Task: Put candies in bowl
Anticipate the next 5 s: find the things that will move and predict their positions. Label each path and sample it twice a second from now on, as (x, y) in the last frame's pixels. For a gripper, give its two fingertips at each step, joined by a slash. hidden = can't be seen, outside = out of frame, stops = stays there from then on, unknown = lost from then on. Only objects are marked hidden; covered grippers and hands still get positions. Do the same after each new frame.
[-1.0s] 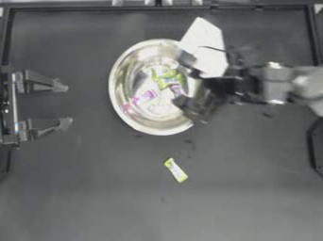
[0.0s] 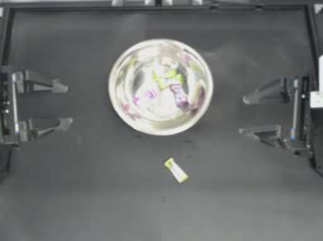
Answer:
green and white wrapped candy: (176, 170) (176, 170) (176, 170) hidden hidden hidden hidden hidden hidden hidden (166, 114)
right gripper: (243, 100)/(238, 131) (218, 115)/(209, 142) (200, 126)/(186, 150) (189, 138)/(170, 160) (185, 148)/(164, 169) (185, 156)/(164, 177) (183, 160)/(167, 176) (181, 164)/(170, 175) (179, 167)/(174, 173) (175, 145)/(171, 149) (168, 113)/(165, 116)

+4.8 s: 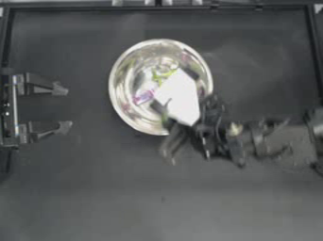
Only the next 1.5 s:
green and white wrapped candy: (169, 126) (161, 88) hidden (163, 98)
right gripper: (171, 125)/(168, 128) (163, 87)/(159, 91) (164, 69)/(147, 86) (170, 65)/(151, 85)

